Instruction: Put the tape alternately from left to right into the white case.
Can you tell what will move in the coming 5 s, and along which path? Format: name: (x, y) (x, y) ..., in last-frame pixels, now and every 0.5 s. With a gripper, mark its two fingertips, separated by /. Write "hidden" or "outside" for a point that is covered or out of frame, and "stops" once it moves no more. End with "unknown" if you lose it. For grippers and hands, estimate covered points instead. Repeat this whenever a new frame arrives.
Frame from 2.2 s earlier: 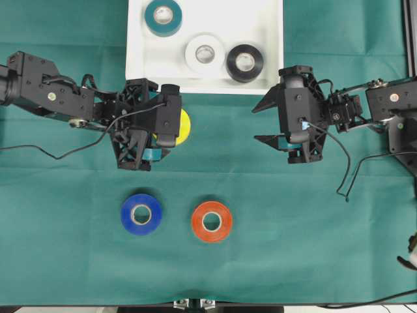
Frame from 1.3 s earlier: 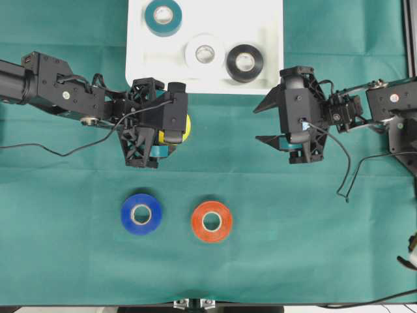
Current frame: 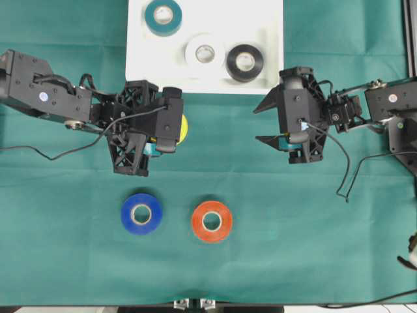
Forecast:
yellow tape roll: (169, 127) (181, 100) (193, 58) (202, 28) (204, 9) (208, 7) (216, 17) stops
robot's left gripper: (170, 140)/(169, 143) (181, 119)/(181, 122) (198, 74)/(198, 77) (209, 42)/(209, 45) (212, 17)/(212, 21) (214, 13)/(214, 17) outside/(215, 38) (206, 0)/(207, 43) (186, 38)/(183, 81) (174, 68)/(171, 111) (166, 92)/(163, 134)

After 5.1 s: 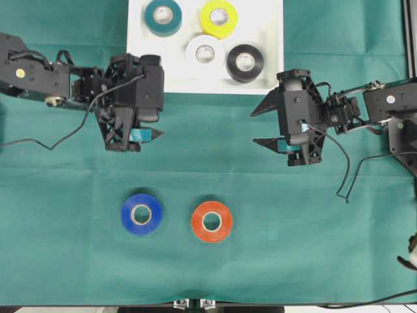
red tape roll: (212, 222) (212, 222) (212, 222) (212, 222) (212, 222) (212, 222) (212, 222) (212, 222) (211, 219) (215, 204) (213, 174)
robot's left gripper: (165, 94)/(163, 136) (161, 107)/(159, 149) (161, 107)/(158, 149) (161, 107)/(158, 149) (161, 107)/(158, 149) (160, 108)/(158, 149) (160, 108)/(158, 149) (160, 108)/(158, 149) (159, 108)/(156, 149) stops
robot's right gripper: (256, 144)/(254, 112) (256, 144)/(254, 112) (256, 147)/(255, 116) (252, 180)/(247, 148) (230, 200)/(223, 169) (217, 216)/(210, 185) (211, 223)/(204, 192) (206, 220)/(201, 190) (203, 213)/(201, 198) (209, 201)/(207, 187) (209, 172)/(209, 157)

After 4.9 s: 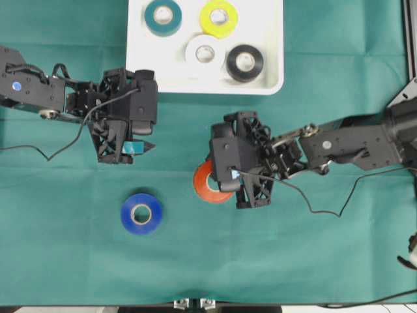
red tape roll: (214, 182) (211, 150) (202, 109) (190, 82) (180, 74) (169, 65) (168, 65) (165, 56) stops
robot's right gripper: (209, 177)/(208, 162) (208, 156)/(208, 141) (197, 94)/(199, 80) (186, 70)/(190, 57) (170, 62)/(173, 49) (165, 57)/(169, 44) (165, 58)/(168, 45) (162, 68)/(171, 36) (171, 71)/(179, 39) (198, 88)/(204, 55) (216, 117)/(218, 82)

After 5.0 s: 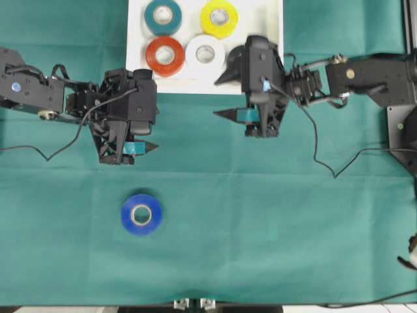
blue tape roll: (141, 214) (141, 214) (141, 214) (141, 214) (141, 214) (141, 214) (141, 212) (143, 209) (146, 206) (159, 158) (172, 106)
robot's left gripper: (160, 108)/(157, 149) (160, 108)/(157, 149) (159, 121)/(156, 162) (152, 157)/(146, 199) (146, 176)/(139, 217) (153, 179)/(146, 219) (147, 195)/(146, 201) (146, 196)/(145, 200) (152, 192)/(152, 196) (164, 145)/(164, 149) (176, 92)/(176, 95)
robot's right gripper: (216, 115)/(218, 81) (231, 141)/(229, 106) stops

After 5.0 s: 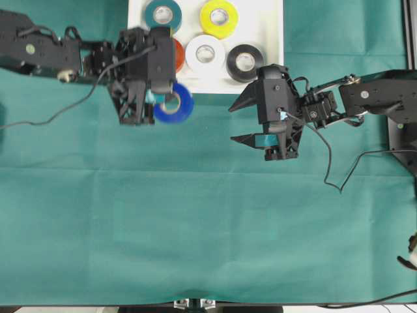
blue tape roll: (173, 102) (182, 53) (203, 26) (224, 20) (236, 21) (239, 23) (251, 14) stops
robot's left gripper: (176, 88)/(176, 91) (184, 29)/(185, 33) (205, 5)/(205, 9) (229, 2)/(229, 6) (243, 4)/(244, 8) (242, 6)/(243, 17) outside/(240, 35) outside/(227, 41) (200, 42)/(198, 86) (183, 84)/(180, 126) (175, 107)/(171, 149)

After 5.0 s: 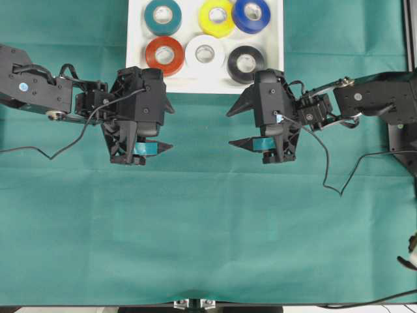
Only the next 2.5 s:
robot's left gripper: (175, 107)/(171, 149) (174, 107)/(170, 149) (158, 103)/(154, 147) (139, 100)/(135, 144) (122, 95)/(119, 140) (105, 85)/(103, 131)
robot's right gripper: (232, 146)/(230, 112) (234, 145)/(232, 111) (246, 143)/(244, 108) (257, 140)/(255, 104) (268, 137)/(266, 101) (286, 134)/(284, 97)

